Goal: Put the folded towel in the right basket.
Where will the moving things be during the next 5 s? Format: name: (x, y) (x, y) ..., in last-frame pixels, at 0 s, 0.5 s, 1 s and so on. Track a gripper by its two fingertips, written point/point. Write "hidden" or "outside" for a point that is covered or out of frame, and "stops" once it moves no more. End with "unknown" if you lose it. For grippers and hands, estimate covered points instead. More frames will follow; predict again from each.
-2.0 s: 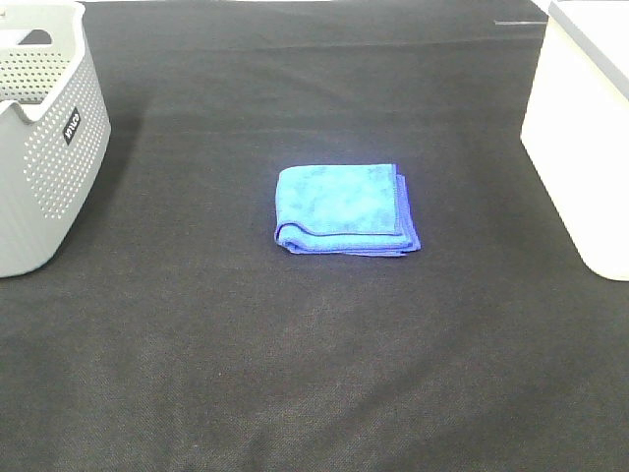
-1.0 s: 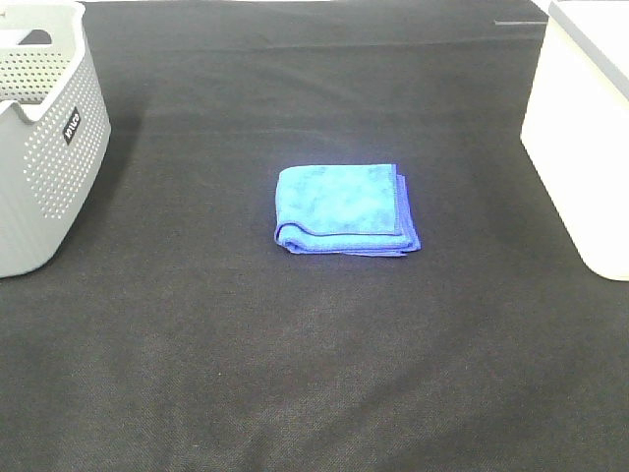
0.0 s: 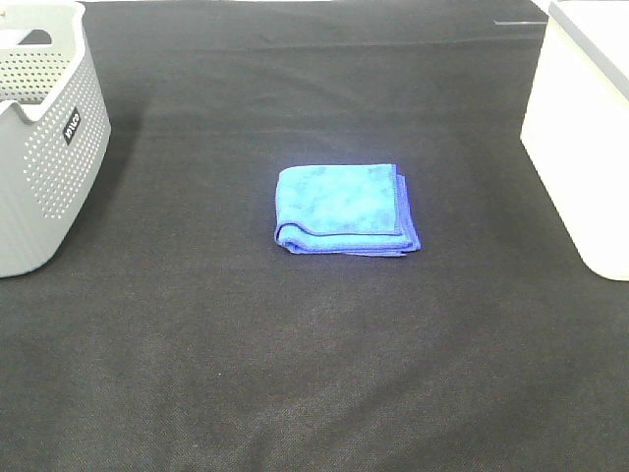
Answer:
black robot gripper: outside outside outside outside outside outside (393, 143)/(464, 163) (394, 180)/(456, 199) (373, 188)/(433, 208) (350, 195)/(408, 215) (331, 205)/(378, 213)

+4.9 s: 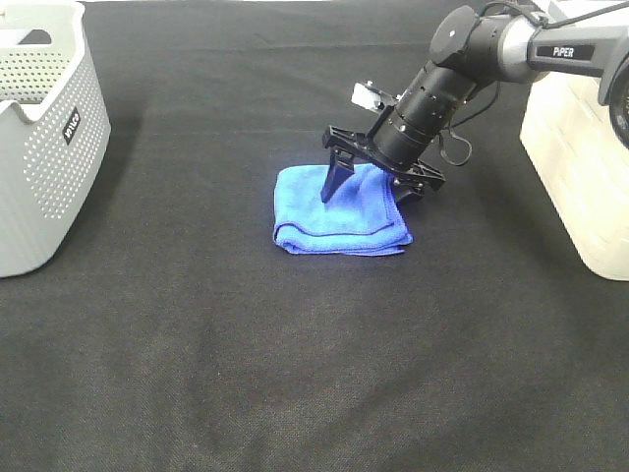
blue folded towel: (340, 209) (339, 209) (361, 194) (511, 59) (627, 28) hidden hidden hidden hidden hidden hidden
black robot gripper: (324, 202)/(385, 212) (349, 210)/(362, 211) (363, 171)/(374, 173) (448, 52)/(460, 54) outside outside outside outside outside outside outside

